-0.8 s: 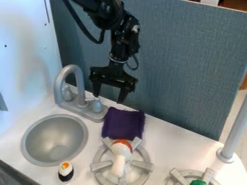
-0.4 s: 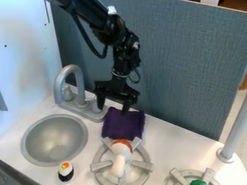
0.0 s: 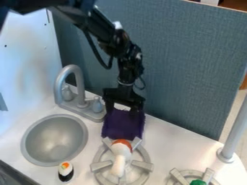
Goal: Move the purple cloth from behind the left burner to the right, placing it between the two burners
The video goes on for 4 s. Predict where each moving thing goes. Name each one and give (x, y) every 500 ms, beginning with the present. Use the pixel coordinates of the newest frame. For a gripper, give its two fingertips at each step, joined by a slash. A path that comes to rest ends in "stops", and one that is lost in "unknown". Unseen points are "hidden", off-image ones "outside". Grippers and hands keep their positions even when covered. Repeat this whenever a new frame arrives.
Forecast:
purple cloth: (123, 125) (123, 125) (125, 126) (129, 127) (142, 134) (160, 145) (166, 149) (169, 151) (171, 152)
black robot gripper: (109, 115)/(132, 119) (111, 117)/(134, 122) (114, 120)/(136, 124) (118, 124)/(141, 127) (131, 129)/(154, 134) (151, 138)/(172, 146) (158, 138)/(180, 147) (162, 137)/(184, 146) (164, 136)/(187, 145)

